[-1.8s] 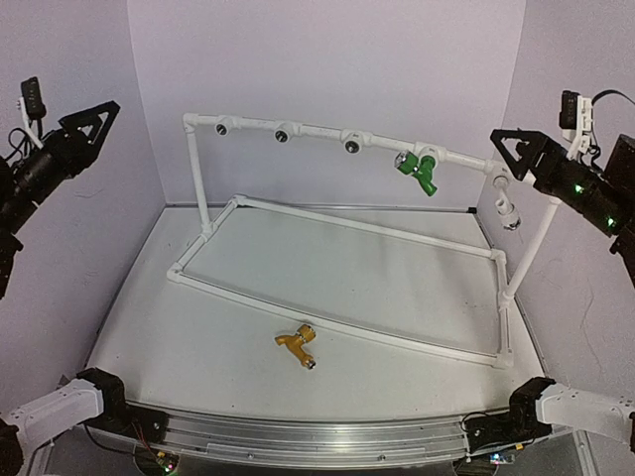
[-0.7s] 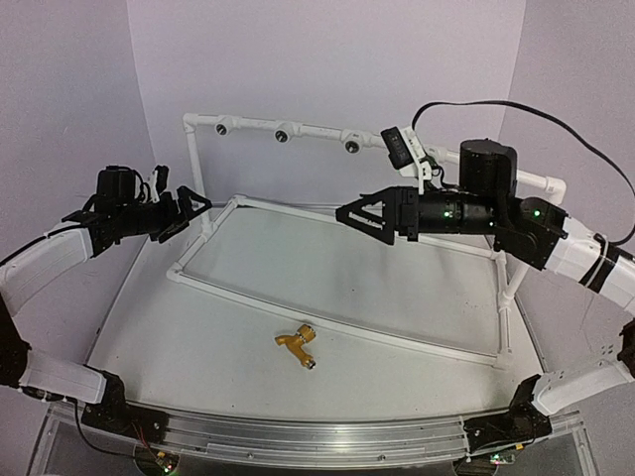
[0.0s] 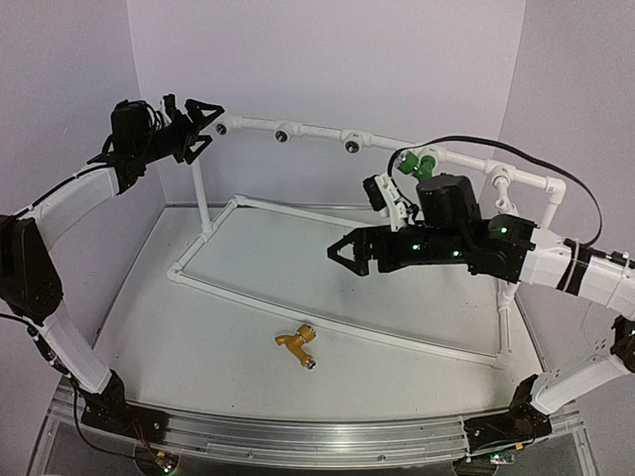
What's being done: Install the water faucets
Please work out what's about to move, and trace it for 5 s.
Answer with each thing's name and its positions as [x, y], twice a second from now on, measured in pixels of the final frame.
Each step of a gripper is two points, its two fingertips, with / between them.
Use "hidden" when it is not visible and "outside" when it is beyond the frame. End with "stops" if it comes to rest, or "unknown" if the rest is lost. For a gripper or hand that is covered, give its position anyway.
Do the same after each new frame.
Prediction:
orange faucet: [299, 344] [299, 344] [299, 344] [299, 344] [298, 344] [298, 344] [296, 346] [298, 318] [301, 321] [295, 312] [289, 305]
left gripper: [224, 109]/[211, 139] [232, 111]/[223, 137] [237, 115]/[233, 131] [226, 120]/[214, 140] [210, 153]/[207, 162] [236, 236]/[236, 240] [243, 267]/[228, 280] [282, 300]/[279, 310] [255, 271]/[262, 303] [287, 286]/[276, 324] [308, 293]/[290, 335]
right gripper: [327, 255]/[328, 249] [339, 323]/[333, 307] [353, 353]/[344, 332] [343, 349]/[335, 329] [322, 352]/[313, 333] [308, 371]/[298, 354] [307, 382]/[296, 361] [304, 341]/[311, 329] [313, 346]/[319, 332] [313, 331]/[317, 317] [310, 320]/[312, 308]

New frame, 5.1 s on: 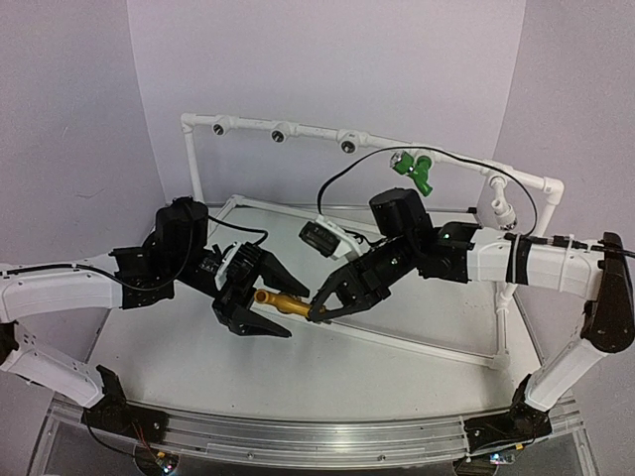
orange faucet: [288, 304] [286, 299] [281, 281] [277, 280] [278, 282] [280, 278] [281, 280] [278, 274] [266, 245] [272, 244] [277, 234]
left gripper: [310, 293]/[292, 335] [309, 289]/[303, 314] [299, 267]/[299, 285] [294, 261]/[296, 273] [297, 265]/[298, 283] [299, 269]/[301, 291] [301, 268]/[302, 284] [298, 258]/[299, 270] [281, 227]/[280, 236] [284, 227]/[281, 236] [287, 218]/[283, 226]
right gripper: [310, 319]/[312, 307] [306, 315]/[308, 303] [307, 302]/[303, 292] [305, 290]/[303, 280] [307, 286]/[305, 274] [309, 278]/[307, 265] [309, 276]/[307, 264] [321, 249]/[322, 237] [366, 150]/[376, 139] [436, 152]/[428, 133] [465, 179]/[447, 159]

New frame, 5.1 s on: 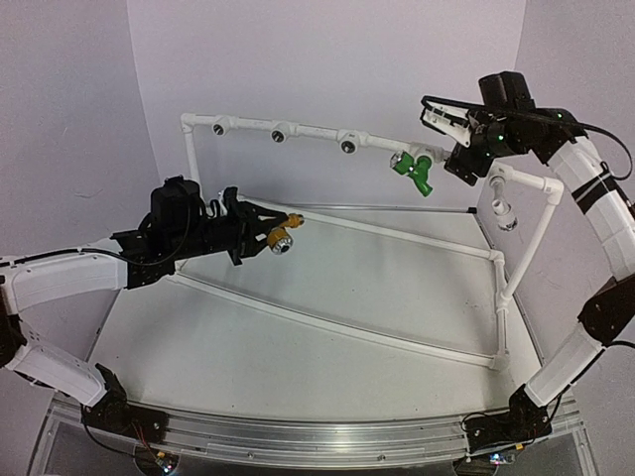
orange faucet: [278, 231] [281, 240] [275, 196] [282, 177] [283, 175] [284, 175] [285, 175] [284, 175] [282, 167] stops
white PVC pipe frame: [360, 233] [360, 233] [347, 238] [345, 241] [343, 244] [342, 247] stops
left gripper: [288, 215]/[283, 223] [289, 228]/[284, 241] [278, 183]/[277, 197] [284, 164]/[284, 178] [284, 162]/[285, 176] [283, 162]/[286, 176] [281, 163]/[287, 176] [281, 162]/[286, 176] [278, 154]/[284, 168] stops
right gripper: [468, 184]/[449, 165] [462, 181]/[442, 162] [429, 184]/[410, 164] [418, 189]/[400, 166] [409, 187]/[399, 166] [398, 184]/[399, 165] [387, 181]/[399, 165] stops

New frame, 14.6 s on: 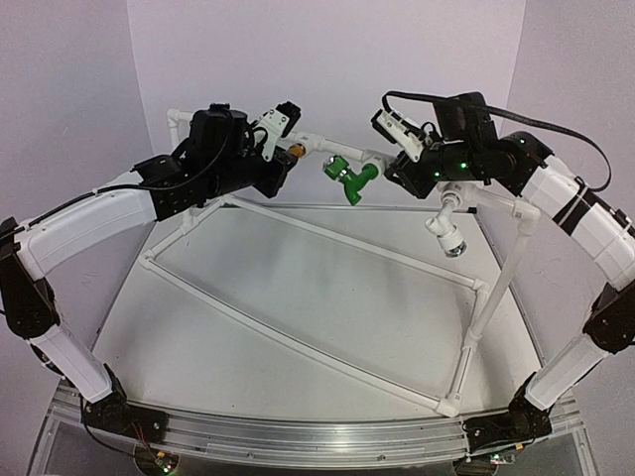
orange faucet: [280, 165] [279, 164] [278, 163] [278, 162] [286, 167] [289, 176] [293, 192] [268, 195] [252, 213] [231, 208] [221, 218]
left gripper: [296, 160]/[283, 152] [295, 162]/[283, 151] [294, 164]/[284, 151] [292, 165]/[285, 150] [300, 170]/[293, 155] [303, 178]/[295, 164] [307, 192]/[298, 181] [280, 187]/[272, 185] [260, 198]/[255, 205] [240, 191]/[235, 200] [228, 202]/[224, 210]
right gripper: [385, 176]/[399, 161] [385, 175]/[398, 160] [385, 174]/[398, 159] [385, 172]/[398, 155] [395, 165]/[403, 156] [386, 175]/[393, 165] [368, 193]/[373, 180] [373, 182]/[381, 168] [381, 160]/[392, 146] [357, 247]/[364, 211] [302, 348]/[310, 332]

